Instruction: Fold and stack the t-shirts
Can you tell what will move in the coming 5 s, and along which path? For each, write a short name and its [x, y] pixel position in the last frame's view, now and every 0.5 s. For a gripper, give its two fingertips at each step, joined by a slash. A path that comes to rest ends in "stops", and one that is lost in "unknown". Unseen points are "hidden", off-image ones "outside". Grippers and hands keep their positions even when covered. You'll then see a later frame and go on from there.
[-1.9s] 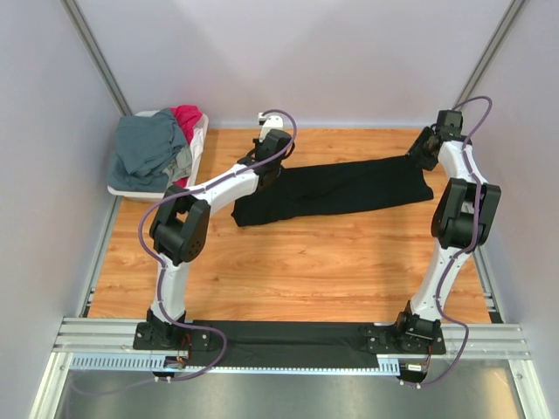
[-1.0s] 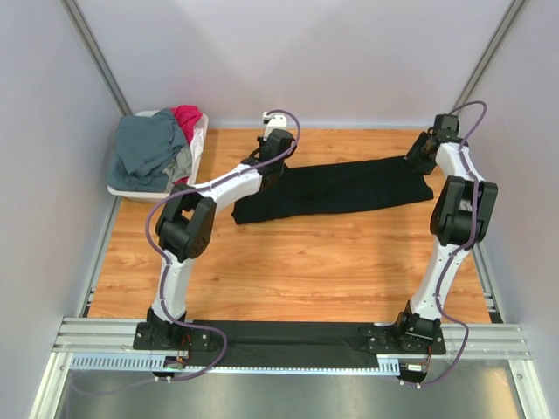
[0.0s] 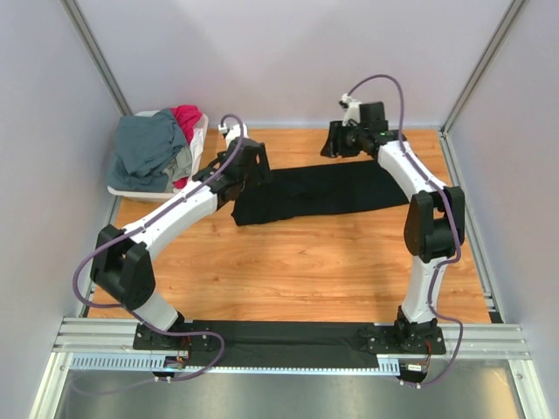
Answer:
robot's left gripper: [244, 176]/[268, 171] [248, 215]/[266, 212] [245, 218]/[257, 216] [237, 221]/[248, 219] [237, 221]/[246, 219] [238, 219]/[244, 218] [239, 218]/[244, 217] [239, 217]/[244, 216] [231, 214]/[237, 213] [230, 195]/[246, 191] [250, 213]/[263, 208]
robot's right gripper: [322, 154]/[333, 153] [285, 188]/[291, 184] [291, 200]/[299, 193] [287, 201]/[298, 191] [291, 197]/[297, 193] [299, 190]/[299, 190] [309, 177]/[309, 177] [318, 172]/[324, 172] [331, 161]/[341, 162] [357, 166]/[371, 169] [369, 199]/[382, 203]

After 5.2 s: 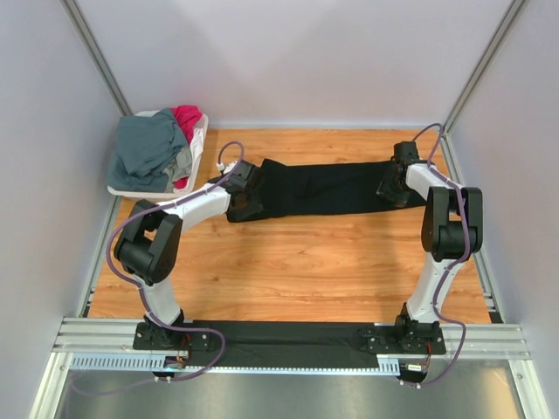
black t-shirt: [329, 189] [330, 189] [330, 189] [330, 190] [330, 191] [329, 191] [329, 191] [328, 195] [323, 205] [317, 217] [311, 226]
robot's left gripper: [247, 215]/[258, 210] [242, 217]/[246, 215] [237, 218]/[240, 216] [237, 218]/[239, 217] [231, 201]/[245, 197] [249, 187]/[272, 171] [260, 199]/[276, 178] [256, 204]/[273, 185] [248, 189]/[269, 176] [252, 177]/[273, 166] [265, 167]/[285, 153]
robot's right gripper: [381, 200]/[392, 205] [387, 201]/[395, 205] [389, 202]/[396, 205] [391, 202]/[398, 206] [380, 180]/[399, 184] [362, 177]/[381, 158] [363, 189]/[371, 166] [363, 203]/[372, 179] [347, 229]/[356, 205] [320, 250]/[334, 229] [297, 250]/[320, 236]

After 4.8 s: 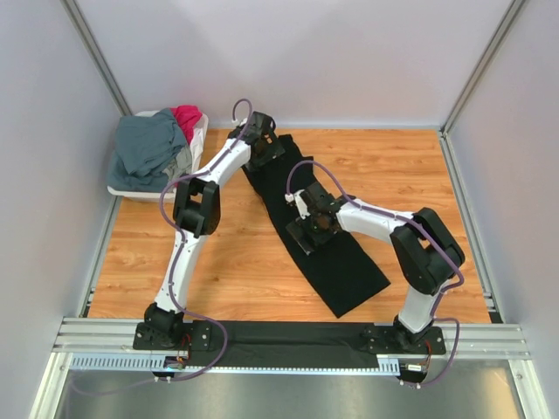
black t-shirt: [313, 225] [308, 228] [299, 228] stops
robot's left gripper: [261, 170]/[281, 158] [276, 162]/[295, 149] [283, 158]/[301, 143] [284, 157]/[301, 142] [277, 144]/[297, 131] [248, 166]/[273, 161] [237, 249]/[262, 246] [238, 258]/[263, 256] [239, 254]/[265, 253] stops
robot's right gripper: [304, 252]/[325, 235] [287, 248]/[312, 238] [276, 245]/[302, 240] [278, 252]/[306, 250] [289, 195]/[321, 192] [334, 210]/[364, 211] [341, 186]/[364, 196] [326, 156]/[339, 162] [323, 153]/[337, 156] [329, 171]/[335, 172] [332, 168]/[332, 168]

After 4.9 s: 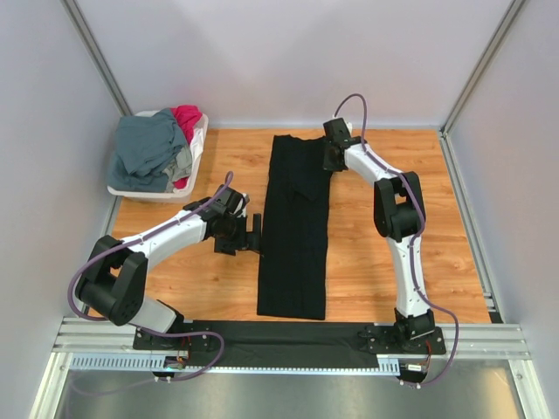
robot's left gripper: [237, 254]/[262, 252] [237, 255]/[262, 253] [238, 256]/[263, 254] [238, 256]/[263, 253] [237, 257]/[262, 254] [235, 257]/[261, 255] [237, 256]/[262, 254] [242, 269]/[265, 265] [241, 300]/[262, 294] [252, 306]/[269, 301] [255, 307]/[264, 304]
robot's right gripper: [332, 170]/[333, 170] [326, 162]/[326, 162] [320, 166]/[320, 166] [324, 169]/[330, 170] [332, 144]/[335, 145] [322, 165]/[323, 165] [320, 151]/[336, 154] [330, 202]/[356, 211] [323, 284]/[341, 290] [314, 305]/[327, 308] [313, 314]/[320, 316]

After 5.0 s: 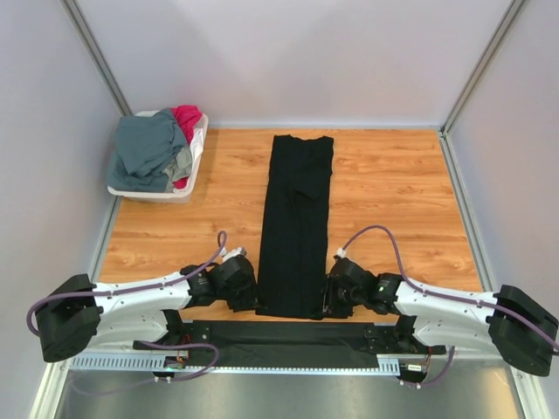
black t-shirt: [296, 227] [294, 231] [297, 214] [297, 201] [297, 197] [297, 195] stops
robot's left gripper: [256, 307]/[264, 304] [259, 311]/[259, 311] [260, 282]/[260, 282] [262, 229]/[262, 229] [263, 214]/[263, 214] [266, 202]/[266, 202] [268, 203]/[268, 203] [265, 182]/[285, 181] [258, 198]/[284, 192] [278, 210]/[299, 201] [279, 192]/[299, 182]
robot's right gripper: [313, 315]/[319, 316] [321, 318]/[321, 318] [327, 285]/[327, 285] [327, 233]/[327, 233] [322, 217]/[322, 217] [322, 205]/[322, 205] [323, 205]/[323, 205] [322, 191]/[326, 194] [317, 173]/[336, 187] [311, 185]/[328, 202] [304, 173]/[317, 191]

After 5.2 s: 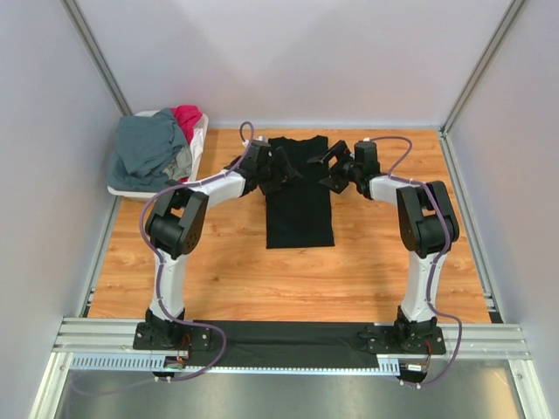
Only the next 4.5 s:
robot's left gripper: [281, 186]/[300, 175] [269, 153]/[292, 148] [258, 212]/[281, 211] [264, 234]/[278, 232] [268, 236]/[278, 235] [274, 232]/[281, 231] [277, 236]/[283, 235] [274, 239]/[280, 239] [260, 242]/[279, 241] [262, 249]/[277, 247]
robot's right gripper: [310, 161]/[321, 180] [326, 142]/[344, 157] [340, 196]/[360, 204] [338, 229]/[344, 232] [327, 227]/[329, 228] [326, 234]/[326, 234] [327, 237]/[327, 237] [329, 230]/[337, 231] [328, 241]/[344, 244] [326, 242]/[337, 244]

